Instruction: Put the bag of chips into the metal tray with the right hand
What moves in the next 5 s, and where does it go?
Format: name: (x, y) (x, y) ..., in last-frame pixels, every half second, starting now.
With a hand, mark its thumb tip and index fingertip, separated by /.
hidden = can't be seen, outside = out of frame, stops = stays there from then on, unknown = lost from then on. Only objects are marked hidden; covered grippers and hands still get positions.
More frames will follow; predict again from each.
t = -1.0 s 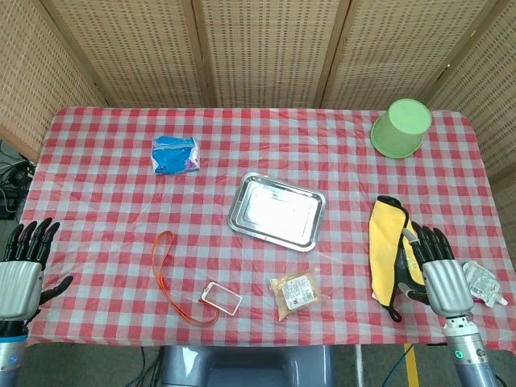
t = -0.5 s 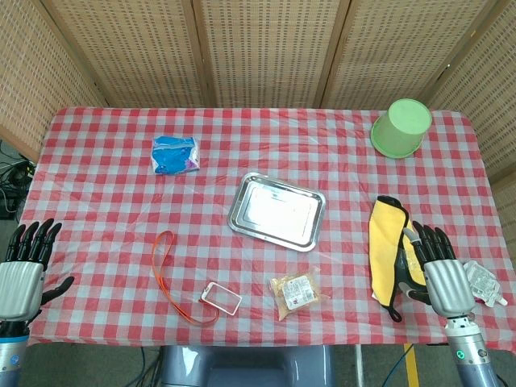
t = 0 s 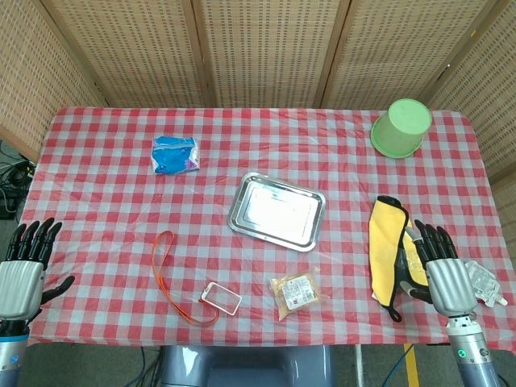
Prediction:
clear bag of chips with white label: (296, 293) (296, 293) (296, 293) (296, 293) (296, 293) (299, 298) (304, 296) (305, 258) (289, 219) (279, 206) (269, 214)
left robot hand: (73, 277)/(60, 223) (71, 277)/(57, 223) (69, 275)/(54, 220) (69, 275)/(53, 221) (66, 274)/(50, 219) (68, 274)/(53, 219) (69, 275)/(55, 220) (68, 274)/(53, 218) (64, 271)/(47, 216) stops
right robot hand: (402, 284)/(407, 229) (379, 276)/(372, 221) (336, 302)/(310, 251) (320, 324)/(290, 276) (307, 319)/(277, 274) (308, 317)/(287, 279) (312, 312)/(294, 277) (312, 276)/(298, 239) (296, 237)/(285, 201) (286, 222)/(277, 188) (285, 221)/(275, 179)

